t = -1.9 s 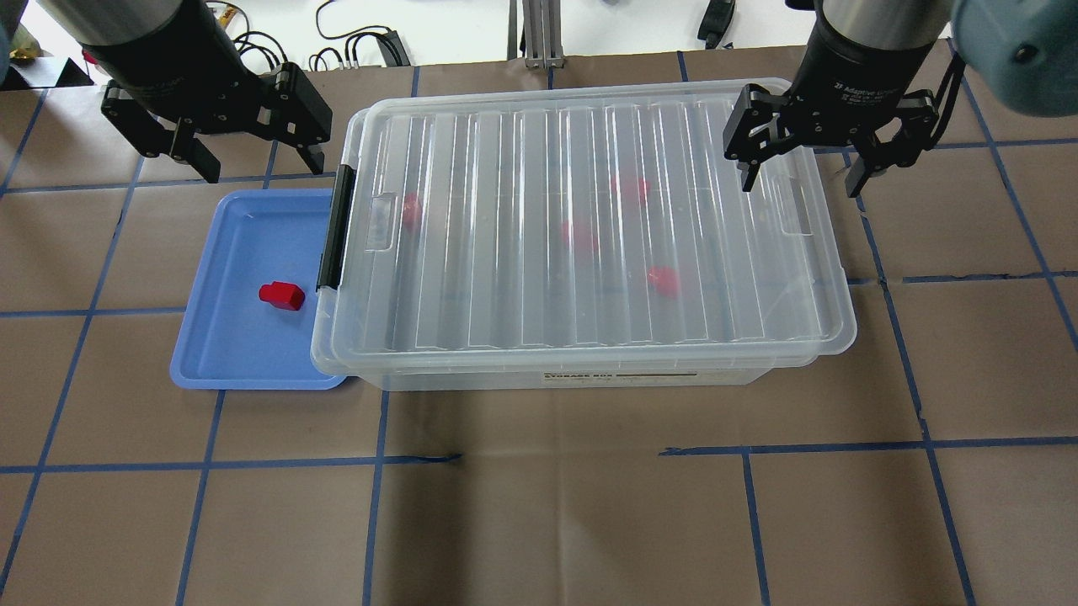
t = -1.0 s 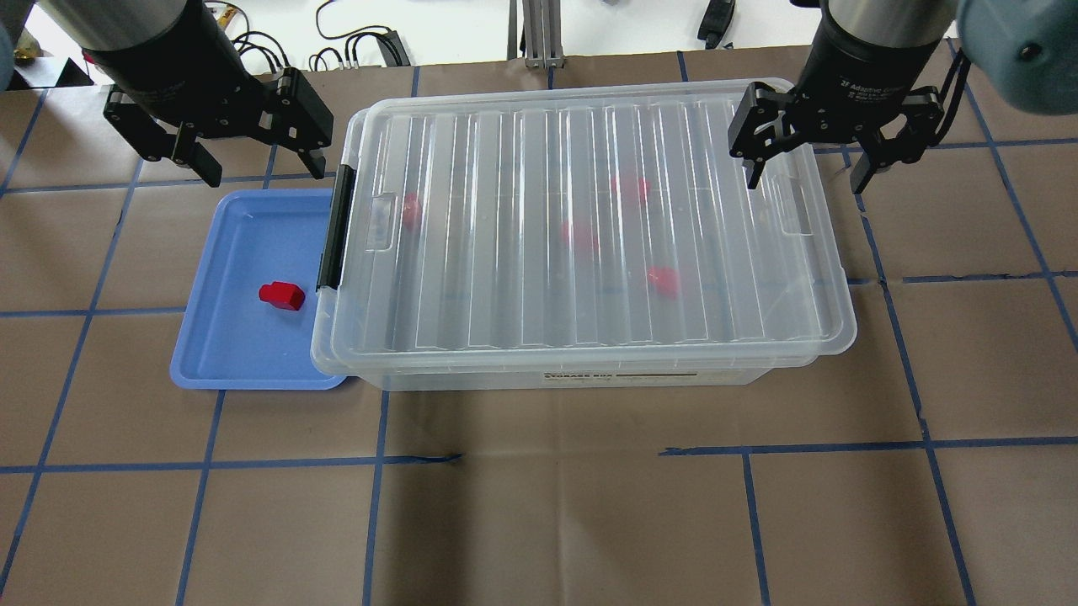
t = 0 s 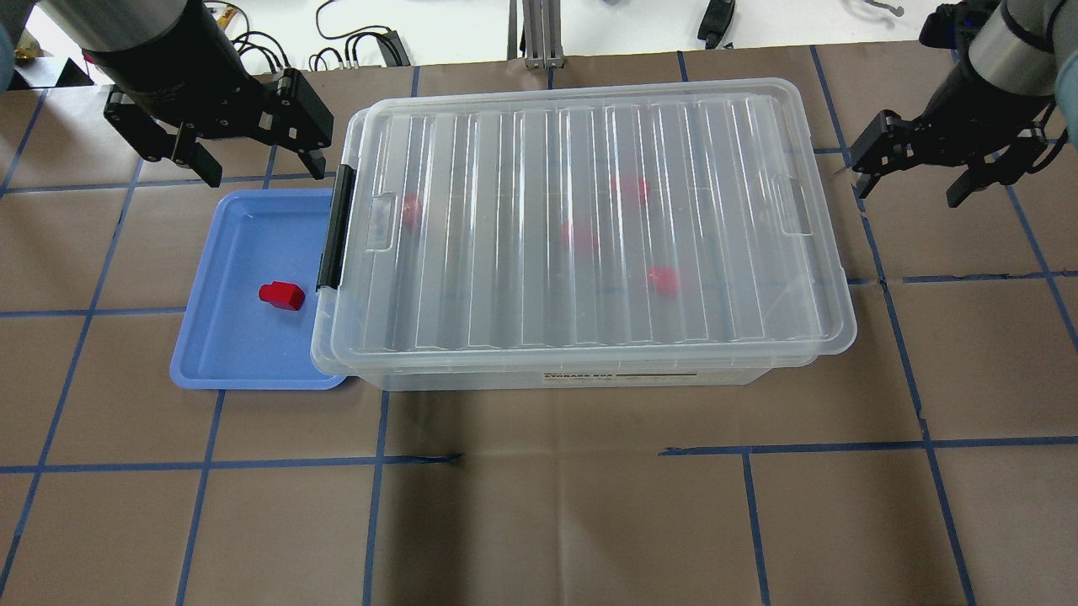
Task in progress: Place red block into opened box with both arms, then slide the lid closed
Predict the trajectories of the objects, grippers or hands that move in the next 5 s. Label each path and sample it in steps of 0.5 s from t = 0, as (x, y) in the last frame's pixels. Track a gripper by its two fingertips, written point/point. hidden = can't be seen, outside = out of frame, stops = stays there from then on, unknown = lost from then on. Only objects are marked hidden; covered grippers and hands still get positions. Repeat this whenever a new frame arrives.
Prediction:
clear ribbed plastic lid: (590, 227) (590, 227) (590, 227) (602, 227) (642, 227) (692, 226) (742, 226) (774, 225) (788, 224) stops
robot's left gripper: (223, 179)/(317, 170) (221, 177)/(315, 169) (219, 172)/(310, 177) (226, 168)/(292, 207) (242, 191)/(265, 254) (241, 194)/(229, 262) (240, 229)/(223, 293) (261, 264)/(246, 322) (283, 270)/(270, 323) (290, 274)/(278, 321) (287, 285)/(283, 304)
robot's right gripper: (863, 191)/(948, 199) (818, 207)/(896, 214) (803, 218)/(877, 222) (815, 220)/(888, 218) (859, 219)/(932, 212) (909, 221)/(982, 210) (960, 220)/(1036, 205) (1005, 220)/outside (1019, 206)/outside (975, 159)/(1072, 157) (839, 129)/(941, 139)

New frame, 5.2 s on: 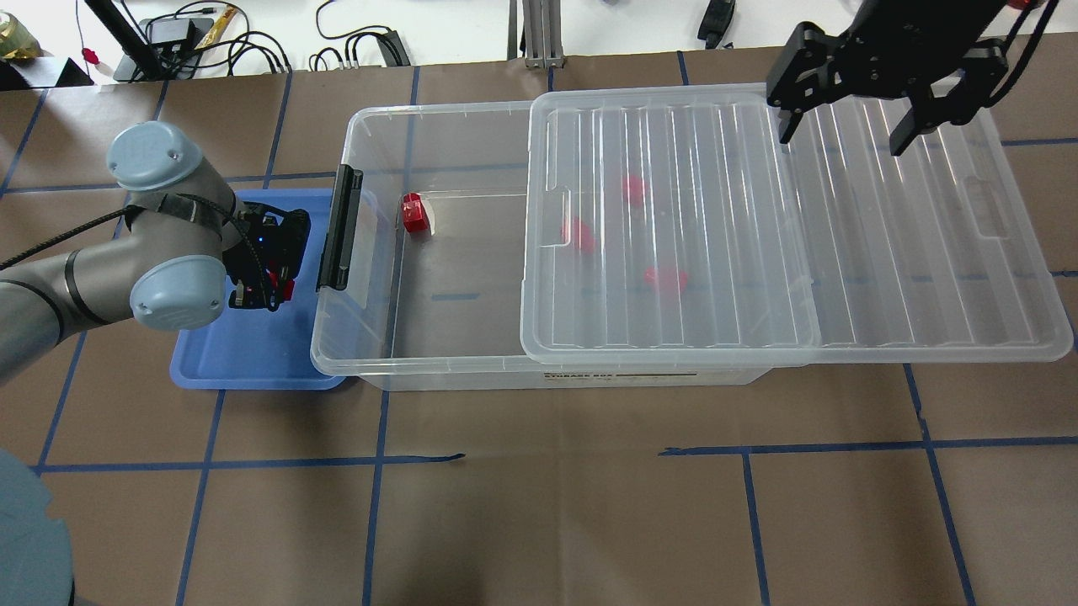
red block: (275, 284) (279, 262) (345, 253) (409, 264) (442, 277) stops
robot's left gripper: (281, 277)/(276, 297) (271, 253)/(268, 276) (351, 240)/(352, 265) (416, 249)/(418, 271) (453, 266)/(454, 287) (455, 266)/(457, 291) (426, 225)/(433, 282) (375, 179)/(407, 235) (286, 154)/(360, 192) (226, 191)/(320, 192) (226, 211)/(320, 205)
robot's right gripper: (788, 137)/(891, 148) (754, 151)/(856, 162) (746, 154)/(845, 164) (744, 153)/(842, 163) (745, 155)/(843, 163) (745, 154)/(842, 164) (743, 154)/(841, 164) (749, 151)/(847, 161) (857, 133)/(955, 141) (1040, 135)/outside outside

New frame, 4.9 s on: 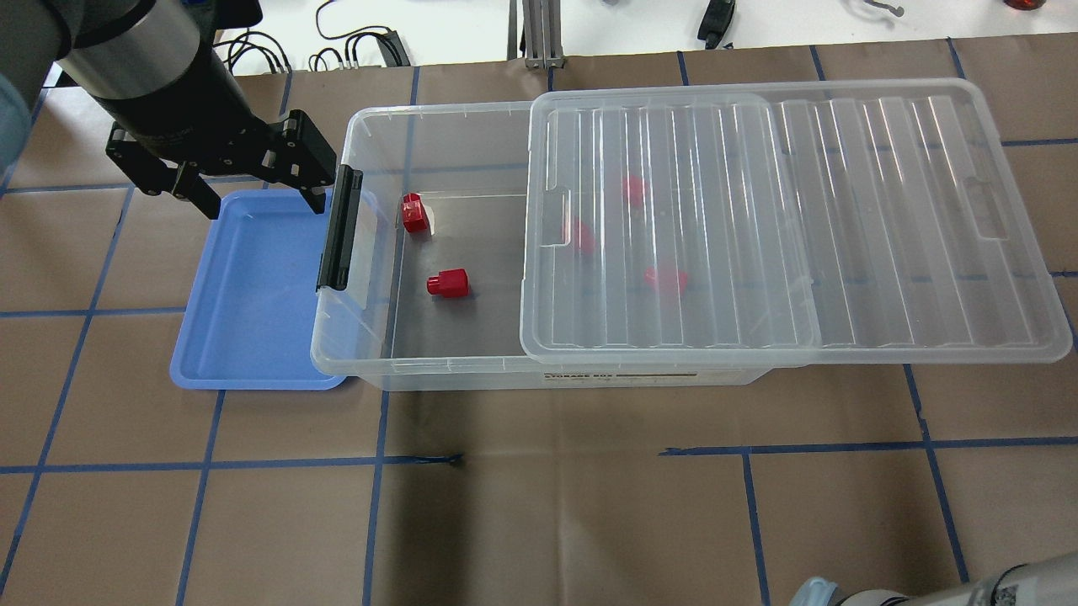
clear ribbed plastic lid: (788, 224) (788, 224) (788, 224) (783, 224) (760, 225) (728, 224) (696, 224) (667, 224) (642, 226) (617, 228) (593, 229)
robot's right gripper: outside (1076, 211)/outside (1059, 226)/outside (1035, 240)/outside (1009, 246)/outside (979, 240)/(1055, 244) (942, 233)/(1018, 236) (911, 228)/(987, 232) (885, 226)/(960, 231) (865, 237)/(938, 246) (838, 238)/(911, 248)

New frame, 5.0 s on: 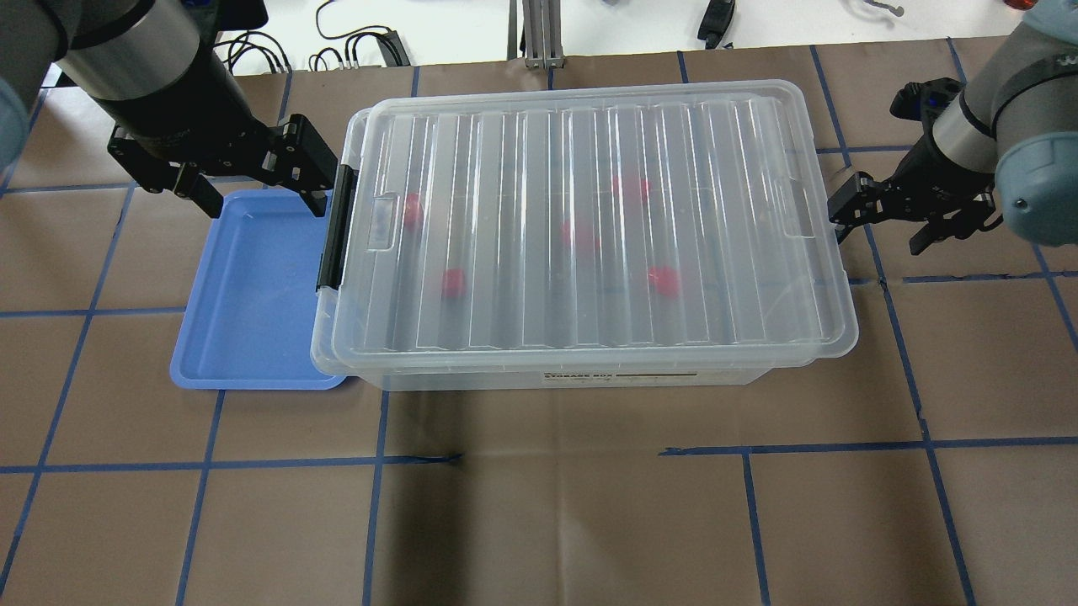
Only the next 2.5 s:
robot's right gripper: (838, 238)/(910, 248) (855, 215)/(933, 223) (868, 165)/(960, 171) (786, 141)/(889, 151) (738, 158)/(841, 166) (729, 164)/(828, 172)

